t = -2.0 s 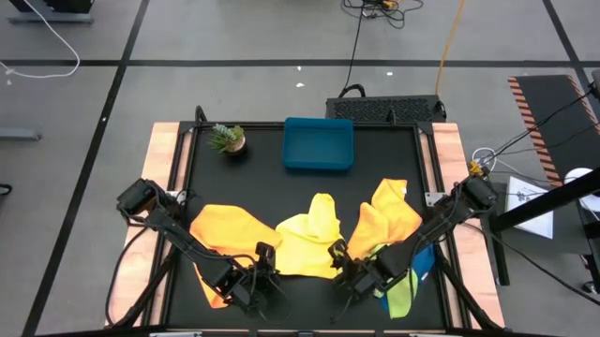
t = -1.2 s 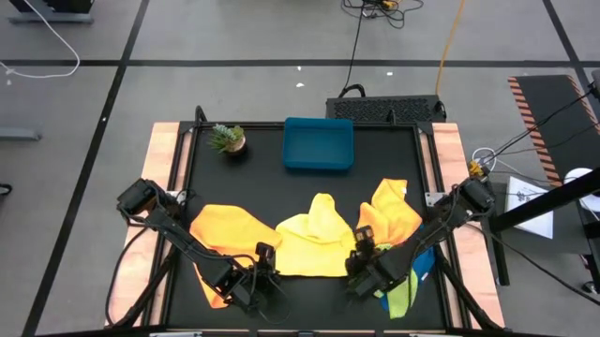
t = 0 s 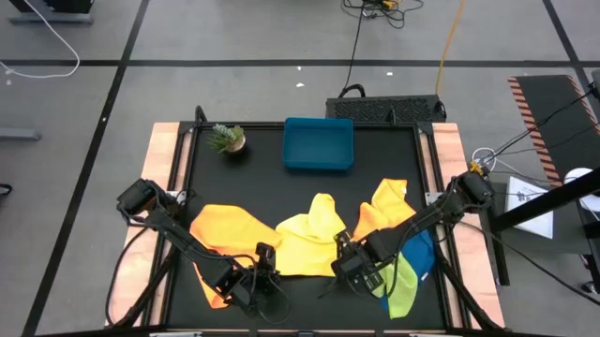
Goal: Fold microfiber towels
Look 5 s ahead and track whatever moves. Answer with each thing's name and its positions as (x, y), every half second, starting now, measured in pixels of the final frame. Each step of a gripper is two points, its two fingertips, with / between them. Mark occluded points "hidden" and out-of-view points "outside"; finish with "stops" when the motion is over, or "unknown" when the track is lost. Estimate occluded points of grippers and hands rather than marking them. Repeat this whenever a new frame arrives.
yellow microfiber towel: (312, 243) (312, 243) (312, 243) (312, 243) (311, 250) (305, 258) (297, 248) (300, 242) (306, 236) (309, 227) (310, 224)
left gripper: (278, 271)/(278, 273) (278, 271)/(278, 273) (278, 271)/(278, 273) (278, 271)/(278, 273) (273, 264)/(273, 266) (261, 245)/(261, 247) (249, 224)/(248, 227) (247, 227)/(246, 229) (250, 203)/(250, 205) (261, 192)/(261, 194) (268, 194)/(268, 196)
right gripper: (334, 267)/(338, 275) (337, 267)/(341, 275) (342, 270)/(344, 275) (345, 271)/(346, 274) (345, 263)/(345, 265) (346, 242)/(346, 244) (350, 223)/(350, 225) (352, 227)/(352, 230) (355, 211)/(355, 213) (356, 198)/(356, 200) (355, 199)/(355, 201)

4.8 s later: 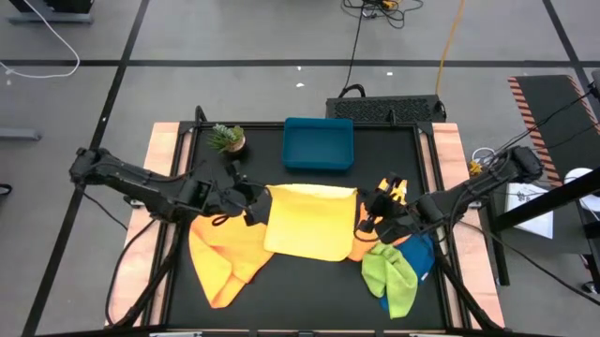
left gripper: (267, 185)/(267, 188) (268, 206)/(268, 208) (268, 234)/(267, 237) (269, 239)/(262, 249) (268, 224)/(264, 238) (290, 203)/(288, 217) (312, 210)/(312, 221) (314, 199)/(315, 209) (315, 188)/(315, 198) (316, 191)/(317, 202) (316, 196)/(317, 207)
right gripper: (357, 190)/(357, 192) (351, 213)/(351, 215) (349, 241)/(349, 243) (348, 258)/(350, 262) (338, 232)/(339, 242) (328, 214)/(328, 225) (327, 213)/(328, 224) (356, 194)/(355, 206) (356, 189)/(355, 200) (354, 193)/(354, 204) (346, 198)/(345, 209)

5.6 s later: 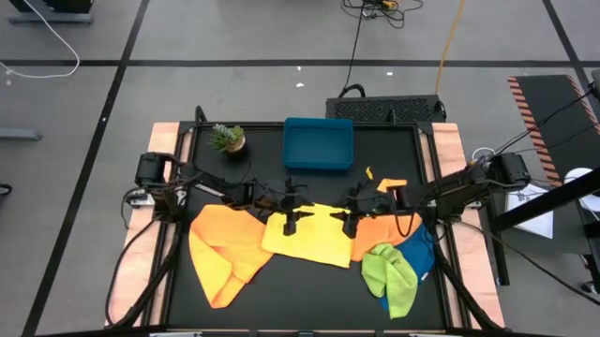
left gripper: (315, 204)/(315, 213) (309, 224)/(307, 233) (302, 231)/(300, 241) (297, 210)/(295, 219) (296, 189)/(293, 199) (310, 197)/(312, 208) (324, 208)/(323, 218) (333, 212)/(329, 222) (339, 222)/(333, 230) (336, 222)/(331, 230) (332, 218)/(330, 222)
right gripper: (332, 205)/(329, 214) (345, 205)/(343, 214) (351, 204)/(350, 213) (352, 206)/(350, 215) (351, 214)/(349, 225) (344, 212)/(343, 222) (335, 211)/(333, 221) (335, 217)/(331, 226) (336, 219)/(333, 228) (336, 220)/(333, 229) (337, 225)/(335, 234)

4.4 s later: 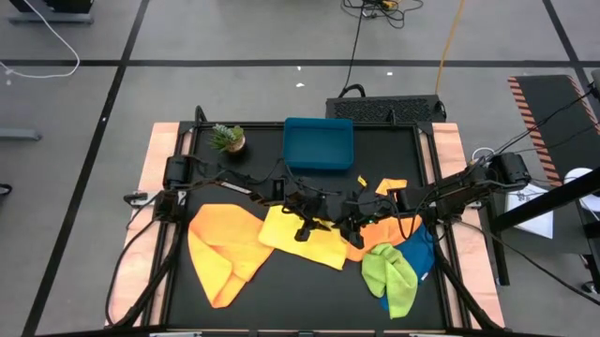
yellow microfiber towel: (305, 231) (304, 230) (301, 226) (301, 224) (302, 223) (302, 221) (309, 221) (320, 222) (321, 243) (312, 246) (307, 223)
left gripper: (337, 223)/(332, 231) (332, 220)/(330, 224) (332, 210)/(330, 213) (332, 205)/(330, 208) (331, 202)/(330, 204) (331, 198)/(330, 200) (324, 201)/(323, 203) (313, 209)/(313, 211) (305, 232)/(305, 234) (299, 220)/(299, 222) (294, 193)/(294, 195)
right gripper: (336, 219)/(332, 227) (337, 223)/(336, 233) (337, 234)/(335, 238) (337, 236)/(336, 239) (338, 237)/(337, 239) (339, 237)/(338, 239) (343, 231)/(342, 233) (349, 223)/(349, 224) (347, 240)/(347, 242) (340, 228)/(340, 229) (334, 198)/(334, 200)

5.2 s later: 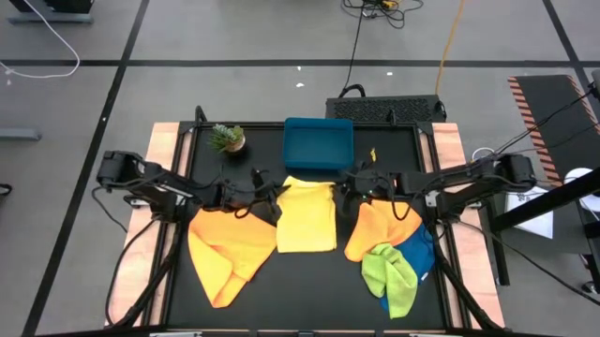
yellow microfiber towel: (307, 215) (307, 222) (307, 230) (307, 233) (307, 234) (308, 234) (310, 233) stops
left gripper: (292, 184)/(292, 186) (293, 197)/(293, 199) (291, 215)/(291, 217) (291, 230)/(291, 232) (290, 233)/(290, 240) (289, 231)/(289, 242) (288, 226)/(289, 236) (287, 219)/(289, 228) (289, 206)/(292, 215) (284, 210)/(286, 218) (286, 211)/(288, 218)
right gripper: (331, 185)/(331, 187) (329, 208)/(329, 210) (329, 227)/(329, 229) (329, 236)/(329, 239) (329, 240)/(330, 248) (327, 233)/(328, 243) (326, 214)/(326, 224) (334, 203)/(332, 213) stops

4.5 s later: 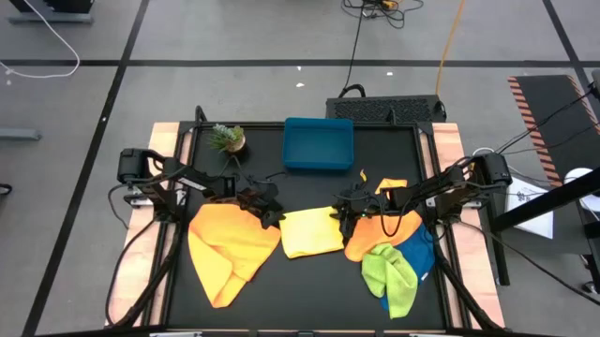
yellow microfiber towel: (312, 232) (313, 231) (313, 230) (314, 230) (314, 228) (312, 226) (318, 191) (316, 177) (315, 162) (315, 150) (318, 147)
left gripper: (284, 210)/(286, 218) (286, 211)/(288, 218) (287, 213)/(289, 217) (292, 211)/(293, 214) (293, 210)/(294, 212) (292, 208)/(292, 210) (290, 183)/(290, 184) (289, 166)/(289, 168) (289, 150)/(289, 152) (288, 138)/(288, 142) (283, 143)/(282, 157)
right gripper: (332, 206)/(330, 215) (331, 207)/(329, 213) (330, 208)/(328, 211) (333, 214)/(331, 217) (338, 217)/(336, 219) (338, 213)/(337, 215) (342, 186)/(342, 188) (341, 170)/(341, 172) (340, 154)/(340, 156) (339, 142)/(339, 144) (343, 144)/(343, 147)

